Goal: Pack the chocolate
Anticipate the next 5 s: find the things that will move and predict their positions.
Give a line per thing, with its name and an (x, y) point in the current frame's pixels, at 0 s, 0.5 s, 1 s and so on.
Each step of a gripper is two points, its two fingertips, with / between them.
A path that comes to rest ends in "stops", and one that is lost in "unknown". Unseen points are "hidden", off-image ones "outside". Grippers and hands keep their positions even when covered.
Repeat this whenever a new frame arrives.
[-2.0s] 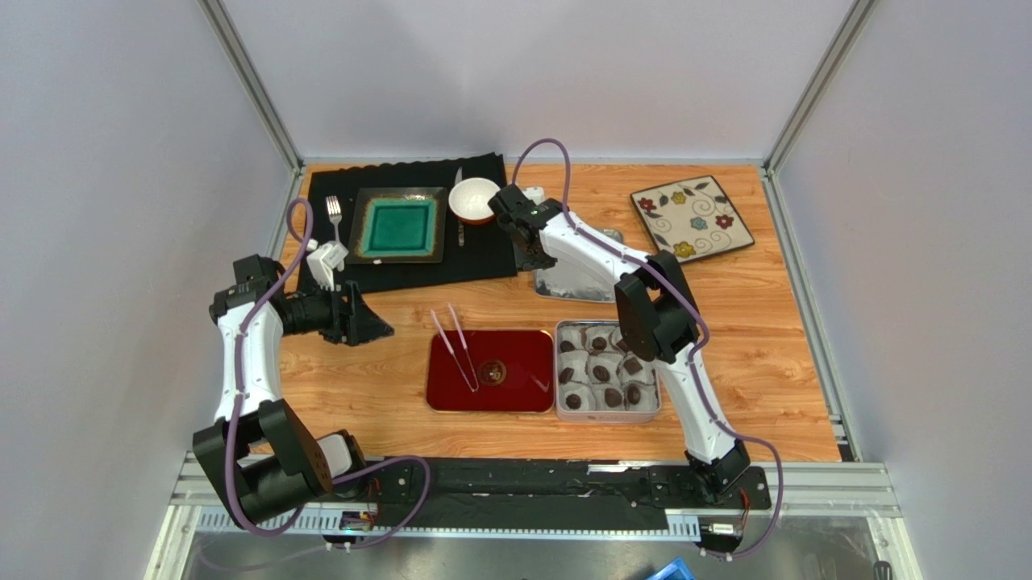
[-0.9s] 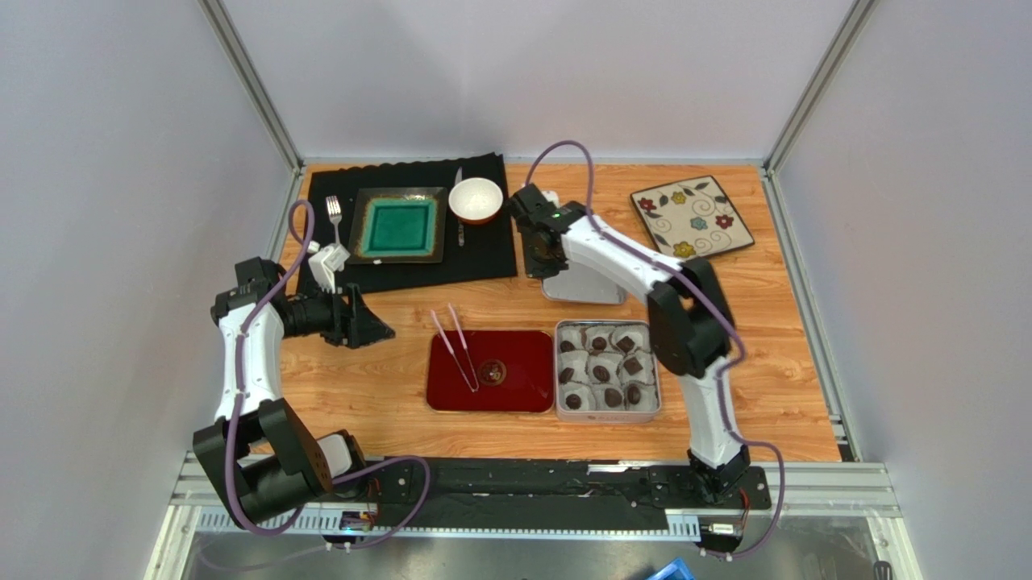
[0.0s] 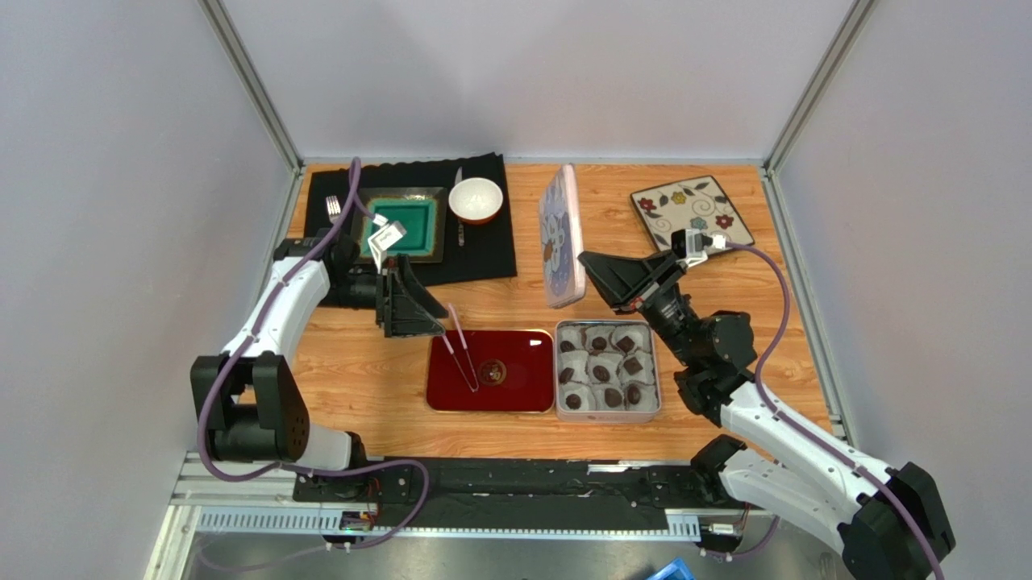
pink tin lid with bunny picture: (561, 235) (528, 238) (522, 292) (510, 340) (494, 338) (480, 327) (476, 332) stops
square tin of chocolates: (606, 369) (606, 369) (606, 369) (606, 369) (606, 369) (606, 369) (606, 369) (606, 369) (606, 369) (606, 369) (584, 369)
dark red tray: (490, 371) (490, 371) (490, 371) (490, 371) (490, 371) (490, 371) (490, 371) (490, 371) (490, 371) (490, 371) (468, 371)
robot's left gripper: (448, 313)/(445, 328) (451, 266)/(447, 292) (443, 290)/(441, 345) (443, 268)/(444, 319) (451, 286)/(449, 328) (454, 306)/(452, 327) (454, 321)/(453, 326) (458, 320)/(458, 322) (463, 312)/(463, 314) stops
robot's right gripper: (581, 253)/(581, 253) (557, 248)/(557, 248) (546, 301)/(546, 301) (538, 338)/(538, 338) (520, 331)/(520, 331) (510, 304)/(510, 304) (510, 279)/(510, 280) (579, 237)/(587, 242) (690, 358)/(690, 358) (671, 371)/(671, 371) (639, 369)/(639, 369)

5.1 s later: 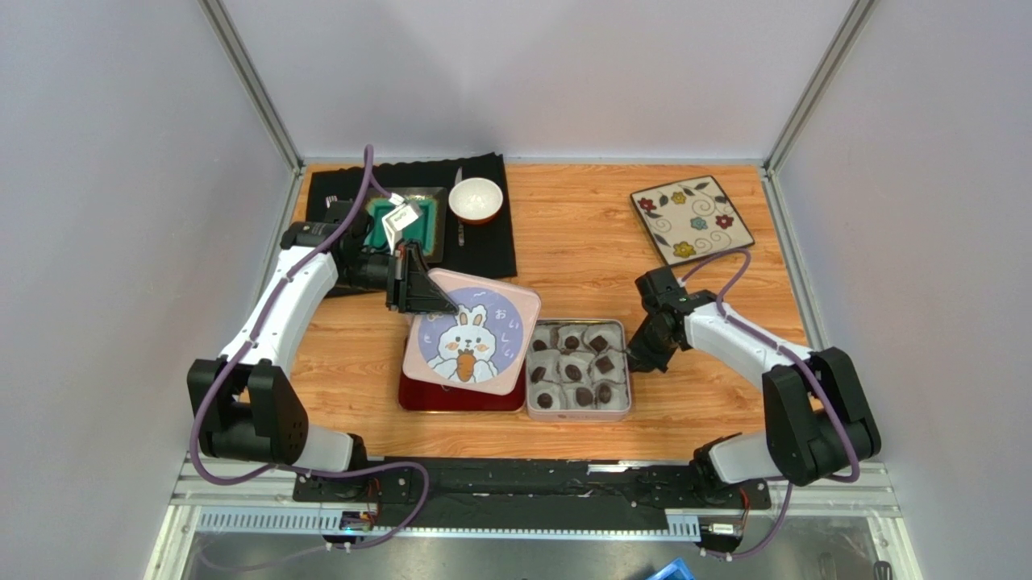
pink tin lid with bunny picture: (471, 332) (472, 336) (477, 310) (475, 308) (482, 303) (510, 292) (525, 339) (537, 361) (547, 356) (558, 353) (565, 361)
square tin of chocolates: (577, 369) (549, 369) (545, 369) (545, 369) (545, 369) (545, 369) (545, 369) (545, 369) (553, 369) stops
dark red tray: (461, 371) (433, 371) stops
robot's left gripper: (460, 307)/(459, 308) (463, 319)/(463, 320) (469, 284)/(468, 285) (468, 281)/(467, 282) (466, 279)/(465, 280) (465, 278)/(460, 285) (443, 316)/(449, 332) (438, 330)/(449, 350) stops
robot's right gripper: (629, 368)/(629, 368) (603, 351)/(604, 351) (574, 289)/(599, 294) (518, 323)/(531, 314) (502, 319)/(502, 318) (541, 293)/(541, 293) (548, 332)/(549, 334) (555, 352)/(556, 353) (564, 350)/(565, 352) (583, 335)/(583, 336) (585, 356)/(586, 357)

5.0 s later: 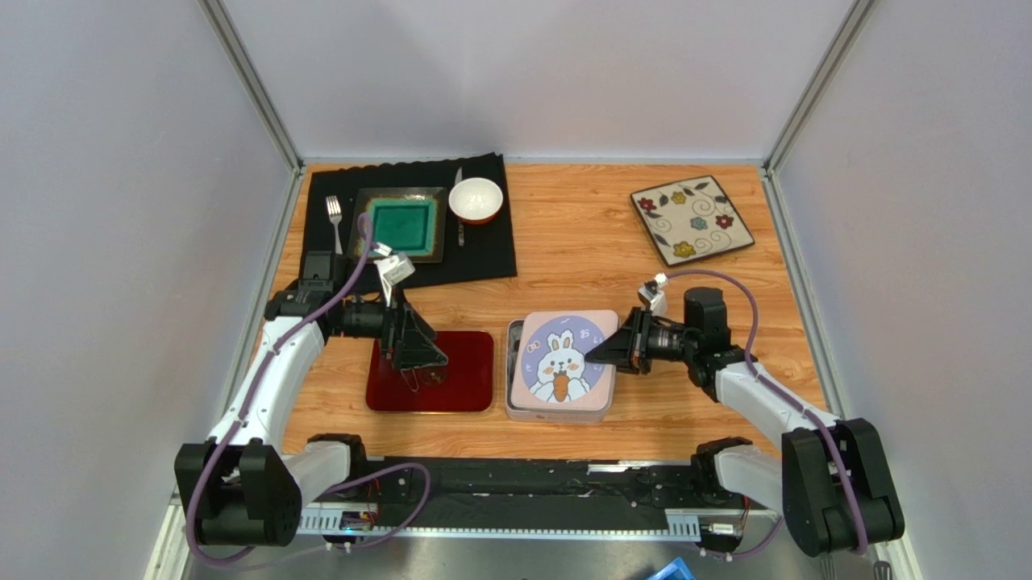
robot's right gripper: (585, 356)/(586, 357) (585, 360)/(595, 376) (594, 365)/(622, 389) (605, 360)/(640, 381) (643, 328)/(675, 348) (637, 327)/(671, 358) (612, 323)/(642, 354) (597, 316)/(625, 348) (585, 305)/(614, 337) (574, 295)/(604, 326) (566, 288)/(599, 318)

